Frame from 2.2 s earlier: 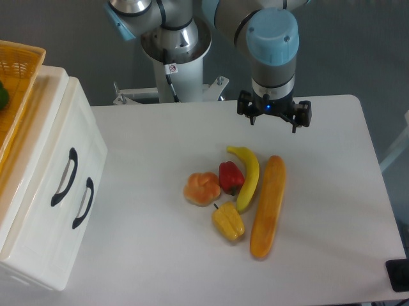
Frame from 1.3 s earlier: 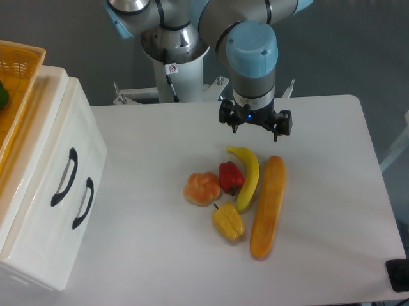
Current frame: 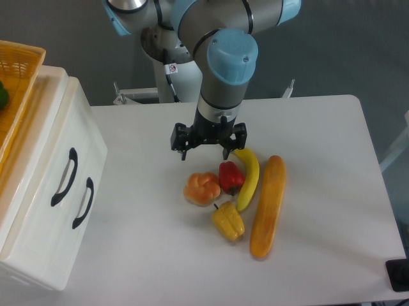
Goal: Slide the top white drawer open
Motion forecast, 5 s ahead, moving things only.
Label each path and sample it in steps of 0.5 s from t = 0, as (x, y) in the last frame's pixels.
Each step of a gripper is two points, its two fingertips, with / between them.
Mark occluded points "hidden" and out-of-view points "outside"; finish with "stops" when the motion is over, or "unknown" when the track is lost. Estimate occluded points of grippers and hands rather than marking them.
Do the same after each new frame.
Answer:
gripper: (224, 156)/(186, 157) (190, 166)/(150, 163) (155, 179)/(113, 174) (137, 168)/(96, 165) (134, 170)/(93, 167) (125, 175)/(83, 171) (116, 179)/(73, 174) stops

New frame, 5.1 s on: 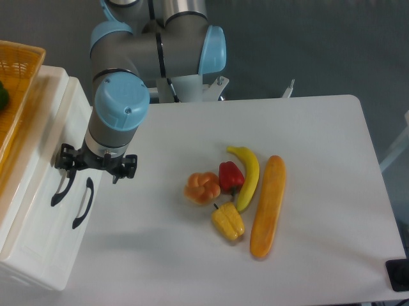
white drawer with black handle: (46, 172) (47, 172) (49, 173) (54, 175) (62, 176) (70, 177) (75, 178) (80, 177) (84, 177) (83, 176) (80, 175)
gripper: (113, 180)/(72, 174) (114, 181)/(73, 176) (115, 182)/(74, 176) (124, 181)/(83, 177) (139, 182)/(99, 179) (161, 182)/(121, 182) (176, 181)/(137, 183) (188, 180)/(149, 181) (194, 179)/(155, 180) (191, 180)/(152, 180) (189, 178)/(151, 178)

